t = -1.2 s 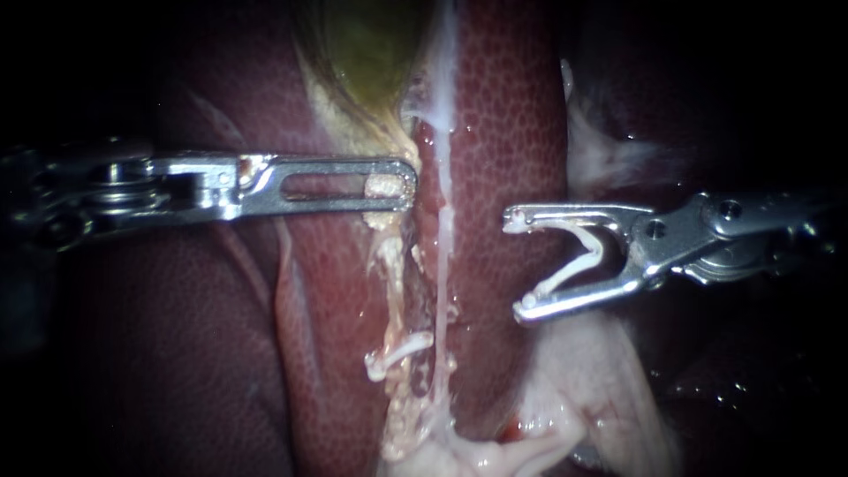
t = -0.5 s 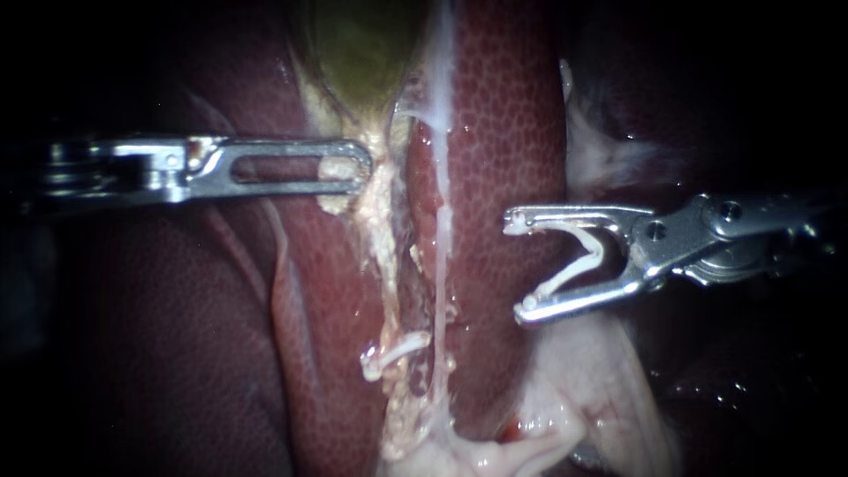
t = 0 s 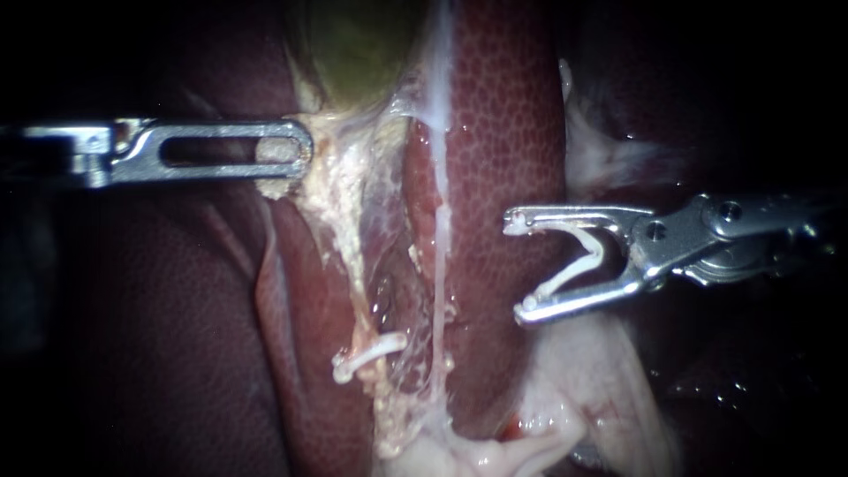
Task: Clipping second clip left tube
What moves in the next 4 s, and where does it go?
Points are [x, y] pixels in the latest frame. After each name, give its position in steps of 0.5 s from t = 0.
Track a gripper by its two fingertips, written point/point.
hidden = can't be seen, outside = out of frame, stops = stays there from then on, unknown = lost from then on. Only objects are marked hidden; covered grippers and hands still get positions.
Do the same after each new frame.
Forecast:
white polymer clip: [559, 258] [551, 264] [478, 294] [426, 317] [394, 335] [375, 350] [361, 358] [357, 357] [353, 355]
white polymer clip: [368, 356] [367, 356] [367, 356] [367, 356] [362, 357] [354, 358] stops
right gripper: [505, 216]/[517, 317] [498, 220]/[509, 322] [429, 254]/[439, 348] [384, 280]/[390, 368] [353, 300]/[360, 385] [332, 316]/[341, 398] [317, 330]/[327, 401] [312, 341]/[319, 388] [307, 352]/[312, 374]

